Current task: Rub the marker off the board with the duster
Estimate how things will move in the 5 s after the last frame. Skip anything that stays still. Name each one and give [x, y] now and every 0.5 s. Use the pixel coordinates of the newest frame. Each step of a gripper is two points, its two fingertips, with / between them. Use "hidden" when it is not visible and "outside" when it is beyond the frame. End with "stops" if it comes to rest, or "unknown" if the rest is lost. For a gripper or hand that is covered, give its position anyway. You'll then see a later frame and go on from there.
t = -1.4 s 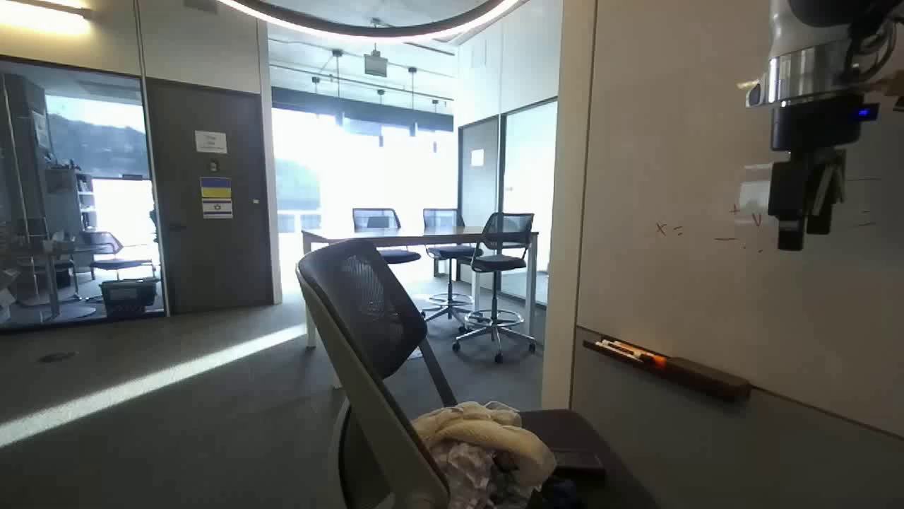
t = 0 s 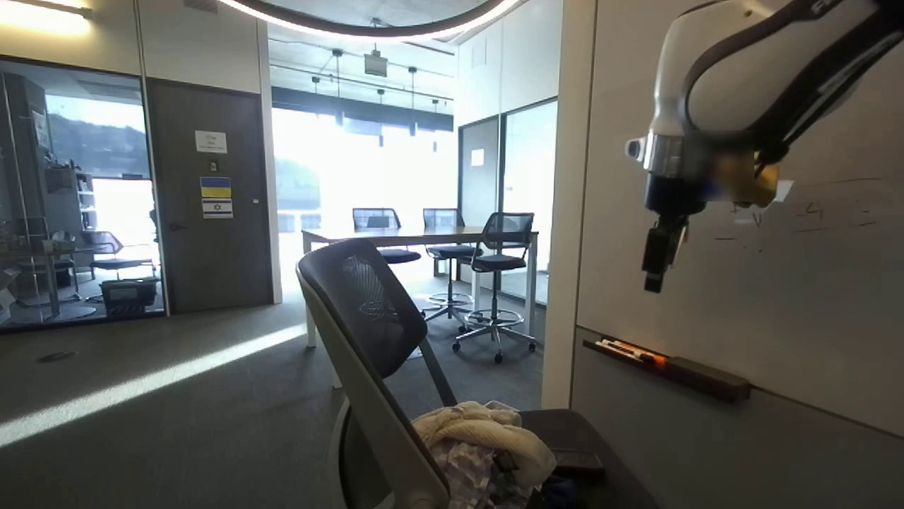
dark whiteboard duster: [572, 462] [572, 462] [572, 462] [572, 462] [572, 462] [572, 462] [572, 462] [572, 462] [572, 461] [571, 456] [586, 403]
gripper: [667, 263]/[654, 289] [584, 320]/[586, 351] [556, 373]/[569, 404] [535, 422]/[550, 454] [542, 450]/[557, 482] [548, 442]/[562, 472] [551, 443]/[565, 471] [548, 442]/[562, 470] [545, 452]/[555, 475] [544, 455]/[552, 472] [564, 396]/[569, 412]

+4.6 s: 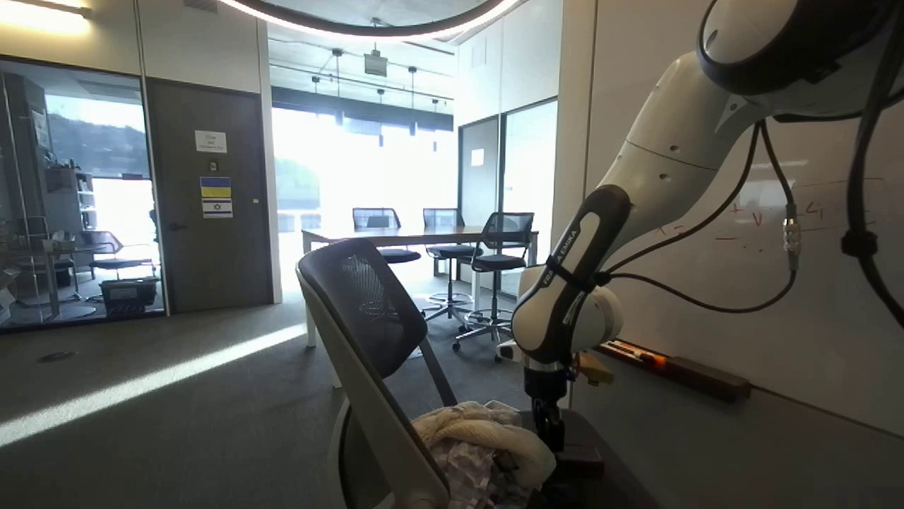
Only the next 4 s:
dark whiteboard duster: [571, 455] [591, 390] [630, 321] [679, 281] [715, 250] [744, 237] [771, 231] [790, 249] [806, 276]
gripper: [544, 450]/[552, 467] [570, 381]/[575, 397] [610, 314]/[610, 331] [658, 272]/[653, 294] [700, 234]/[692, 259] [725, 230]/[714, 256] [742, 217]/[730, 244] [801, 168]/[787, 198] [801, 226]/[786, 254]

